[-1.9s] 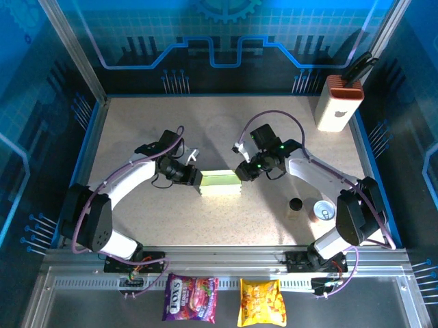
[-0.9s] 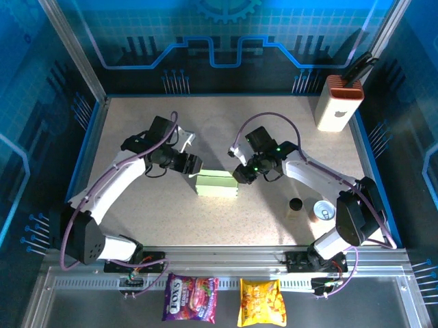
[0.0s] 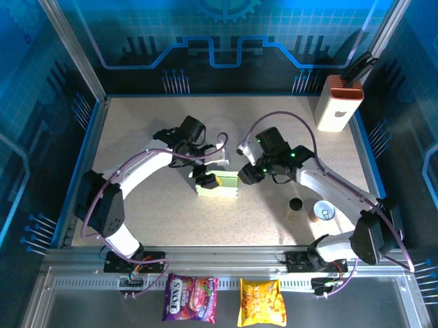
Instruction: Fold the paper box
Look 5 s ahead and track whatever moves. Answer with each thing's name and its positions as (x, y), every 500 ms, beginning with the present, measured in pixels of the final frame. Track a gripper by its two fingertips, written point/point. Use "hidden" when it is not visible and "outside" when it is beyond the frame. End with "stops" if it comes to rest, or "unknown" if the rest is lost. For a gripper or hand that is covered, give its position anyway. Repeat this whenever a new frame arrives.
robot's left gripper: (221, 164)/(220, 184) (221, 175)/(219, 191) (219, 179)/(218, 189) (218, 179)/(218, 188) (215, 178)/(215, 191) (215, 179)/(214, 189) (215, 179)/(215, 189) (214, 179)/(215, 188) (213, 180)/(214, 189) (213, 178)/(215, 188) (212, 176)/(215, 186)
robot's right gripper: (241, 175)/(247, 168) (252, 170)/(261, 164) (252, 172)/(260, 165) (251, 170)/(259, 164) (249, 171)/(257, 164) (249, 171)/(257, 165) (240, 173)/(248, 167) (235, 179)/(240, 176) (234, 177)/(237, 176) (235, 175)/(236, 175) (234, 173)/(234, 173)

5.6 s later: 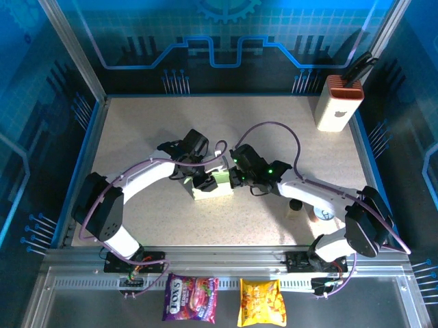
robot's left gripper: (212, 176)/(216, 186) (211, 169)/(217, 183) (195, 158)/(210, 167) (187, 183)/(203, 181) (193, 185)/(203, 182) (196, 185)/(198, 184) (194, 185)/(199, 183) stops

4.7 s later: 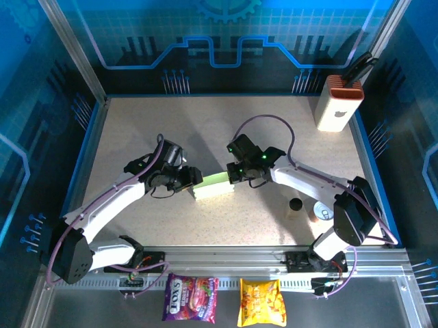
robot's left gripper: (191, 184)/(201, 181) (191, 184)/(201, 180) (191, 184)/(201, 180) (191, 184)/(201, 180) (191, 184)/(201, 180) (193, 184)/(199, 181) (195, 183)/(196, 182) (193, 184)/(197, 182) (191, 185)/(198, 182) (188, 170)/(200, 172) (182, 171)/(195, 176)

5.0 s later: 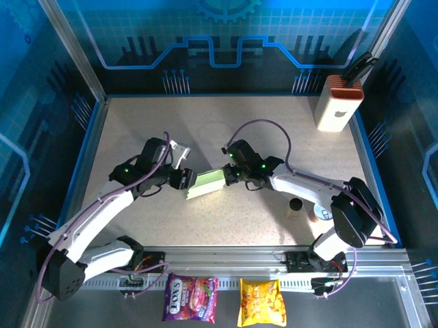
robot's left gripper: (182, 170)/(195, 176) (196, 171)/(206, 186) (201, 177)/(205, 184) (203, 177)/(207, 183) (204, 176)/(208, 183) (204, 176)/(208, 184) (202, 172)/(209, 183) (199, 172)/(207, 174) (196, 186)/(196, 186) stops
robot's right gripper: (227, 171)/(227, 171) (224, 171)/(224, 171) (224, 171)/(224, 171) (223, 171)/(228, 169) (220, 161)/(224, 159) (218, 167)/(219, 167) (219, 172)/(221, 171) (219, 172)/(221, 172) (219, 172)/(221, 172) (220, 173)/(222, 172) (224, 169)/(226, 168)

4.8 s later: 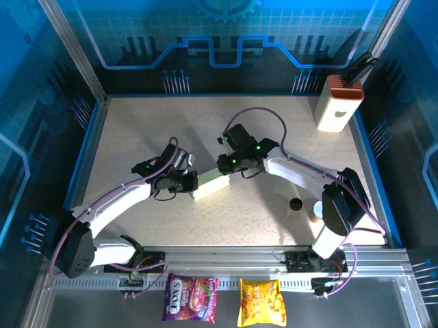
light green paper box: (209, 183) (210, 182) (209, 180) (210, 180) (211, 180) (211, 180) (210, 180) (210, 180) (211, 175) (213, 170) (213, 184)
robot's left gripper: (196, 186)/(196, 186) (194, 183)/(194, 183) (187, 175)/(188, 175) (190, 176)/(191, 176) (191, 174)/(192, 174) (191, 174)/(192, 174) (182, 165)/(193, 162) (189, 169)/(202, 164) (191, 164)/(203, 158) (192, 159)/(204, 154) (193, 181)/(205, 176)
robot's right gripper: (221, 167)/(223, 166) (227, 171)/(227, 170) (228, 175)/(229, 175) (228, 175)/(229, 175) (229, 177)/(231, 176) (230, 180)/(231, 180) (225, 174)/(237, 173) (219, 173)/(234, 176) (218, 167)/(231, 171) (218, 158)/(232, 160) (218, 177)/(233, 177)

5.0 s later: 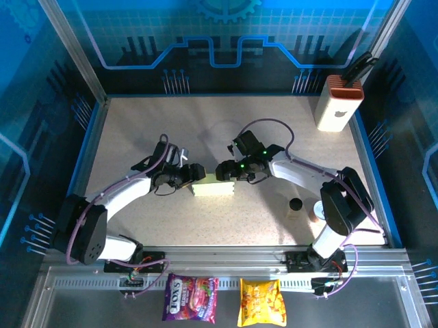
light green paper box: (213, 184) (213, 186) (213, 178) (212, 168) (212, 163) (213, 176) (211, 175) (204, 171) (177, 153) (151, 143) (145, 141)
robot's left gripper: (193, 181)/(205, 176) (190, 183)/(203, 177) (190, 182)/(203, 176) (192, 156)/(205, 151) (193, 158)/(206, 154) (192, 178)/(206, 175) (189, 180)/(200, 177) (189, 178)/(196, 176) (158, 154)/(166, 150) (130, 144)/(137, 139) (125, 143)/(131, 137)
robot's right gripper: (218, 177)/(233, 177) (219, 181)/(236, 181) (216, 176)/(233, 178) (216, 156)/(232, 156) (216, 158)/(232, 158) (218, 180)/(234, 181) (222, 174)/(234, 174) (221, 170)/(228, 170) (192, 153)/(197, 153) (163, 143)/(167, 143) (155, 141)/(161, 142)

